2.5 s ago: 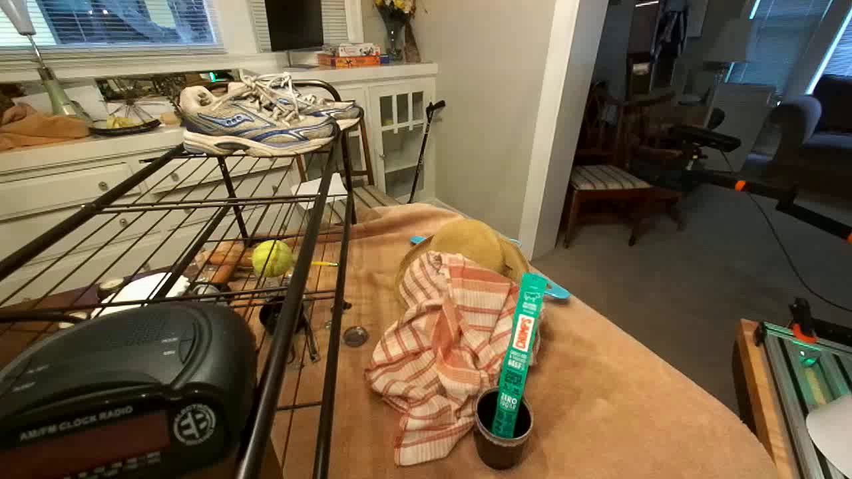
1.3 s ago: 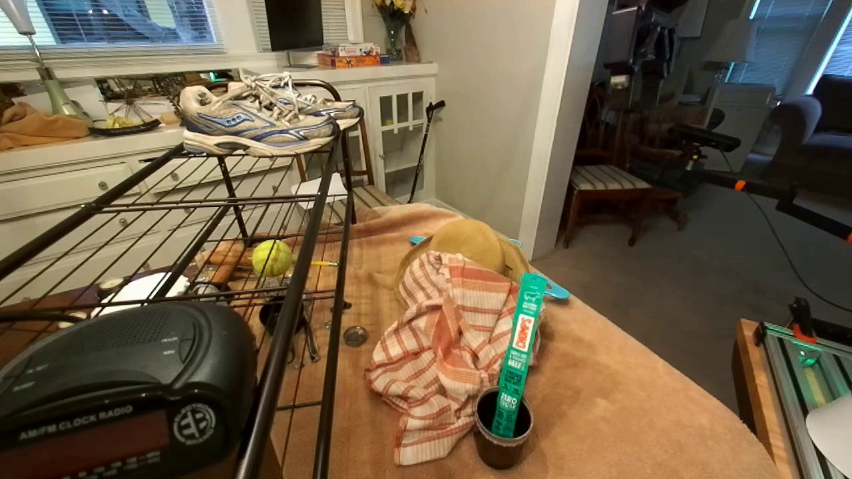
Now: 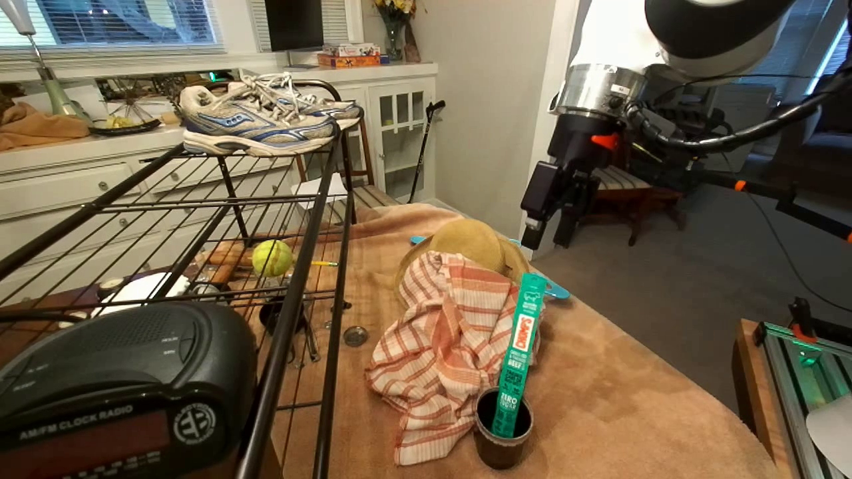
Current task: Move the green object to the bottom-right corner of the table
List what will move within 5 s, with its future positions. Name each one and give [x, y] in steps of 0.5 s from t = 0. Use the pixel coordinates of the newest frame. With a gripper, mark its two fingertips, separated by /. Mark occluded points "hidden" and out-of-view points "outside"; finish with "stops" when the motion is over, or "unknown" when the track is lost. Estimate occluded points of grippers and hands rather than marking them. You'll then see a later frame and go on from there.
green beef stick packet: [516, 362] [516, 362] [516, 362] [516, 362] [521, 362] [515, 307] [501, 249] [481, 207] [462, 166] [451, 144] [448, 153]
gripper: [559, 245]/[531, 249] [556, 249]/[529, 255] [540, 271]/[517, 283] [526, 296]/[515, 302] [520, 303]/[520, 303] [525, 264]/[525, 264] [515, 175]/[515, 174] [497, 154]/[497, 154] [497, 142]/[497, 141] [491, 130]/[491, 129] [486, 136]/[486, 136]

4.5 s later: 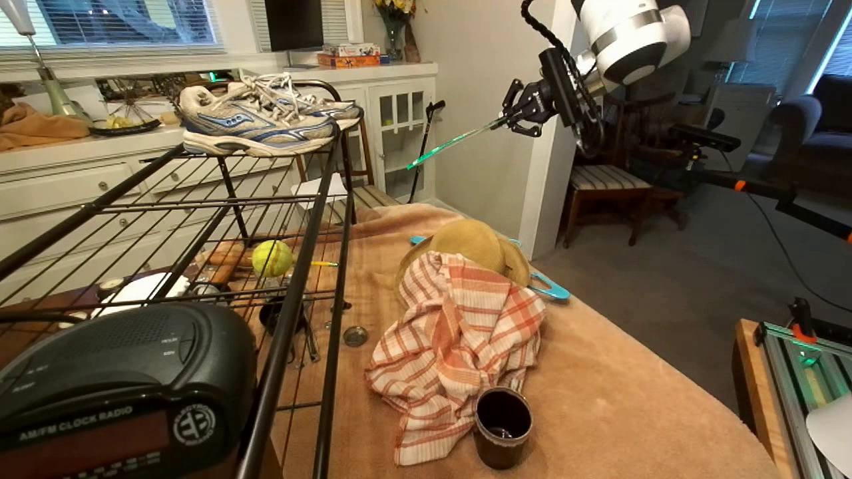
green beef stick packet: [451, 144] [448, 152] [443, 160] [439, 172] [434, 184] [435, 195] [432, 205] stops
gripper: [492, 128]/[491, 128] [486, 137]/[486, 136] [479, 147]/[479, 146] [467, 161]/[467, 161] [461, 176]/[461, 176] [463, 184]/[463, 184] [457, 204]/[452, 190] [467, 179]/[454, 148] [481, 158]/[461, 129] [516, 121]/[493, 95] [540, 108]/[519, 89]

